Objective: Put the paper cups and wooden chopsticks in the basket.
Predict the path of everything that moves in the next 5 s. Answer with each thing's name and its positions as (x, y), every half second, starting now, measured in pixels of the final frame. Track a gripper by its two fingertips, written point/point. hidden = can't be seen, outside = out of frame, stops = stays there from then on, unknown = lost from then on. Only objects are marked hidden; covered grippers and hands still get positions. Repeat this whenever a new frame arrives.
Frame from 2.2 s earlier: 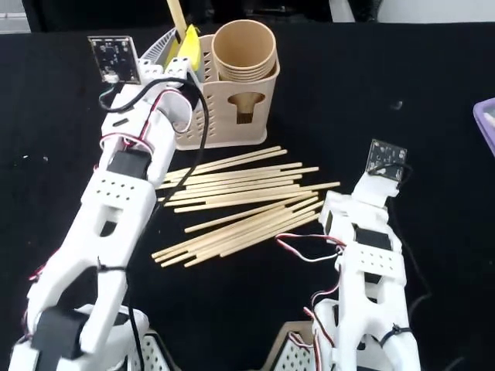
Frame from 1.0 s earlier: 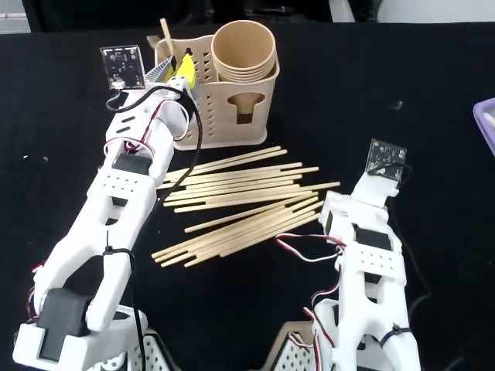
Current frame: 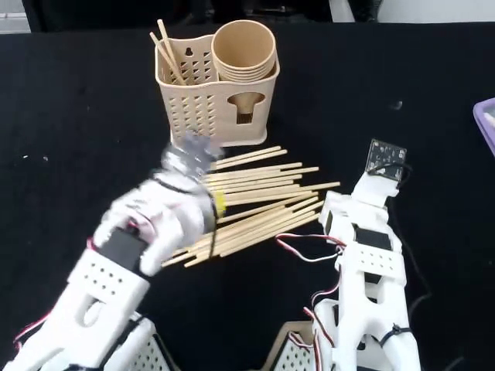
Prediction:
wooden chopstick: (254, 223) (254, 223) (252, 220) (250, 216) (247, 214) (244, 212) (240, 211) (239, 211) (238, 211) (238, 212) (245, 217)
wooden chopstick: (228, 240) (228, 240) (225, 238) (222, 235) (214, 237) (201, 244) (198, 241) (195, 245) (198, 246) stops
wooden chopstick: (285, 230) (285, 230) (280, 224) (276, 219) (269, 218) (257, 223) (253, 222) (252, 224) (251, 227) (249, 236) (249, 238)
wooden chopstick: (220, 231) (220, 231) (219, 229) (218, 226) (218, 224) stops
wooden chopstick: (224, 235) (224, 235) (222, 233) (221, 231) (220, 229) stops
wooden chopstick: (259, 230) (259, 230) (258, 226) (256, 222) (254, 222) stops
left gripper: (207, 195)/(220, 198) (223, 240)/(234, 250) (223, 239)/(234, 252) (223, 239)/(234, 254) (220, 237)/(230, 253) (212, 234)/(220, 248) (209, 232)/(217, 245) (209, 234)/(217, 248) (210, 236)/(220, 249) (211, 236)/(222, 250) (210, 234)/(218, 247)
right gripper: (340, 226)/(351, 228) (340, 226)/(351, 228) (345, 226)/(355, 229) (349, 227)/(359, 230) stops

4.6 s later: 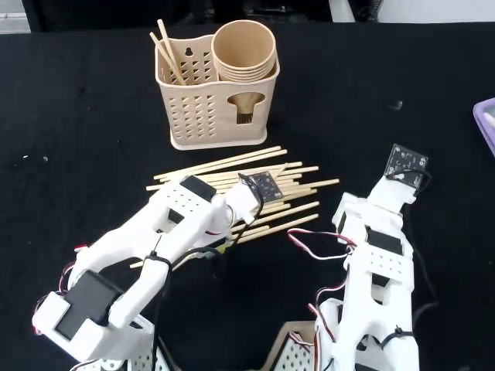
wooden chopstick: (237, 213) (247, 218) (244, 221) (242, 224) (241, 225) (235, 227) (226, 190) (207, 130) (185, 62) (183, 35) (181, 36)
wooden chopstick: (200, 247) (200, 246) (200, 246) (201, 247) (201, 247) (195, 249) (200, 206) (197, 144) (185, 76) (185, 43) (183, 47)
left gripper: (211, 236)/(222, 250) (210, 234)/(217, 246) (209, 237)/(217, 251) (208, 239)/(218, 256) (208, 240)/(218, 257) (206, 239)/(212, 249) (197, 207)/(203, 214) (185, 152)/(194, 155) (177, 78)/(191, 76) (177, 34)/(192, 31) (175, 30)/(188, 29)

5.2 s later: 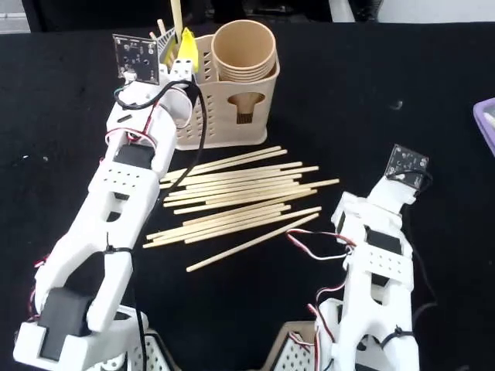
wooden chopstick: (180, 37) (185, 62) (187, 77) stops
wooden chopstick: (182, 48) (195, 69) (203, 81) stops
wooden chopstick: (253, 243) (253, 243) (253, 243) (253, 243) (253, 243) (253, 243) (253, 243) (253, 243) (253, 243) (254, 243) (258, 259)
left gripper: (175, 29)/(186, 28) (152, 30)/(165, 28) (131, 68)/(145, 65) (116, 163)/(127, 158) (114, 196)/(126, 195) (116, 213)/(128, 216) (114, 205)/(125, 209) stops
right gripper: (352, 227)/(362, 231) (352, 227)/(362, 231) (347, 227)/(358, 230) (336, 226)/(347, 226) (300, 236)/(309, 232) (257, 249)/(263, 240) (254, 267)/(257, 250) (249, 261)/(253, 243) (249, 257)/(253, 240) (249, 253)/(254, 238) (259, 261)/(261, 252)

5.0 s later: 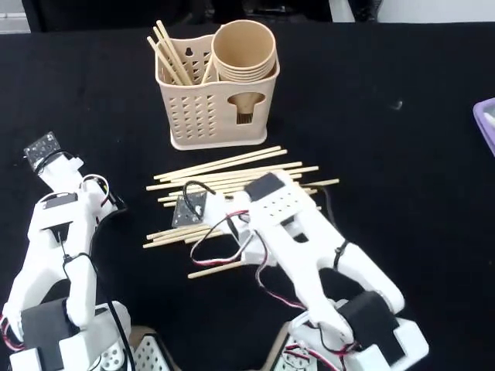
wooden chopstick: (258, 259) (258, 259) (261, 247) (237, 236) (237, 235) (237, 234) (238, 233) (239, 231) (243, 230) (251, 244) (251, 245)
wooden chopstick: (216, 220) (216, 220) (216, 220) (216, 220) (217, 216) (219, 209) (221, 207) (221, 207) (217, 206) stops
wooden chopstick: (217, 226) (217, 226) (217, 226) (217, 226) (217, 222) (219, 213) (221, 212) (221, 215) (219, 220) (217, 225) (216, 219)
wooden chopstick: (253, 225) (253, 225) (253, 225) (253, 225) (253, 218) (253, 208) (253, 208) (254, 211) (255, 217) (261, 228) (260, 219)
wooden chopstick: (250, 207) (250, 207) (250, 207) (250, 207) (250, 204) (248, 199) stops
right gripper: (259, 261)/(261, 252) (258, 262)/(260, 254) (265, 250)/(267, 243) (239, 240)/(242, 231) (237, 241)/(243, 224) (234, 238)/(242, 215) (233, 234)/(242, 213) (233, 232)/(241, 215) (233, 231)/(237, 220) (237, 243)/(241, 230) (236, 242)/(242, 223)

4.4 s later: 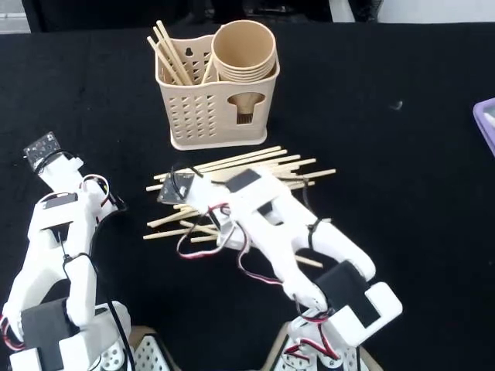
wooden chopstick: (217, 206) (217, 205) (218, 203) (218, 202) (218, 207) (217, 220) (220, 233) (224, 240) stops
wooden chopstick: (217, 226) (216, 220) (215, 214) (214, 210) (214, 211) (214, 219) stops
wooden chopstick: (261, 230) (261, 221) (260, 212) (260, 205) (262, 208) (265, 218) stops
right gripper: (237, 243)/(241, 232) (236, 242)/(242, 225) (235, 241)/(243, 218) (234, 237)/(243, 209) (230, 229)/(240, 206) (231, 232)/(237, 218) (235, 240)/(238, 233) (240, 249)/(243, 240) (233, 261)/(238, 239) (232, 259)/(238, 238) (230, 257)/(237, 238)

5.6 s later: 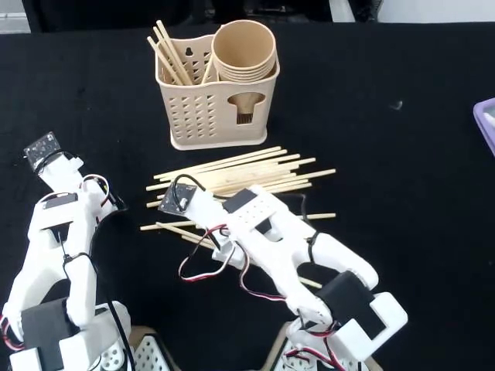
wooden chopstick: (251, 261) (254, 260) (239, 218) (217, 139) (199, 54) (183, 32) (182, 51) (183, 78) stops
wooden chopstick: (224, 248) (224, 245) (218, 206) (207, 128) (194, 40) (181, 23) (180, 45) (184, 77) stops
right gripper: (231, 257)/(235, 250) (238, 257)/(242, 250) (230, 219)/(236, 212) (210, 134)/(219, 128) (188, 35)/(199, 31) (171, 13)/(184, 10) (172, 33)/(184, 28) (183, 55)/(199, 45) (224, 163)/(240, 151) (245, 227)/(255, 209) (252, 243)/(259, 223)

